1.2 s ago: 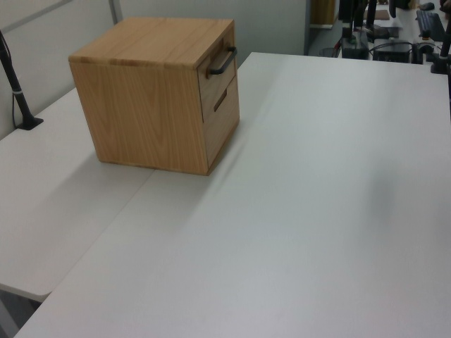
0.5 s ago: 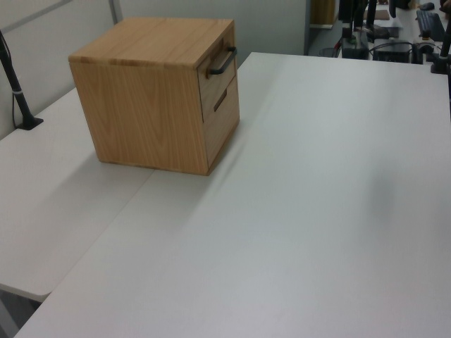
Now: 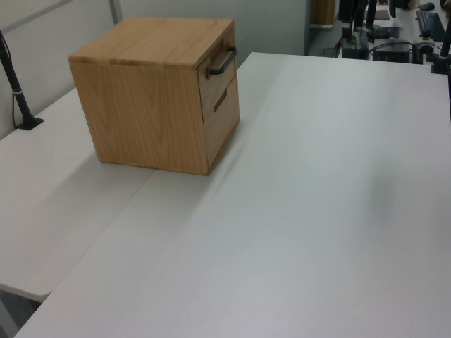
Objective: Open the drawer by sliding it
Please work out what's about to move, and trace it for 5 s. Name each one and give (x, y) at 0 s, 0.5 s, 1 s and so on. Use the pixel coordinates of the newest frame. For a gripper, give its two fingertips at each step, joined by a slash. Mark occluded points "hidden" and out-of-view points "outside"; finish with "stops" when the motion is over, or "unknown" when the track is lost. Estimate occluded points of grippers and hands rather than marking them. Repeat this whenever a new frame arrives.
wooden drawer with black handle: (178, 70) (178, 70) (178, 70) (178, 70) (178, 70) (178, 70) (178, 70) (178, 70) (179, 70) (180, 70) (204, 72)
gripper: (358, 27)/(347, 38) (358, 27)/(347, 38) (359, 30)/(347, 41) (344, 47)/(334, 60) (299, 64)/(281, 74) (273, 72)/(243, 64) (254, 62)/(230, 44) (243, 74)/(222, 58) (230, 66)/(225, 61) (231, 65)/(227, 61) (257, 65)/(253, 63)

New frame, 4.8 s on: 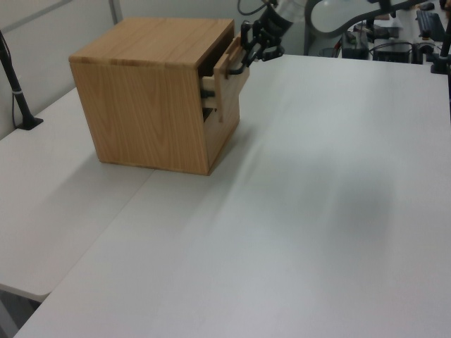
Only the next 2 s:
wooden drawer with black handle: (195, 71) (224, 73) (248, 75) (254, 76) (254, 77)
gripper: (246, 65)/(242, 62) (277, 66)/(273, 63) (302, 68)/(297, 65) (316, 67)/(302, 60) (338, 48)/(310, 39)

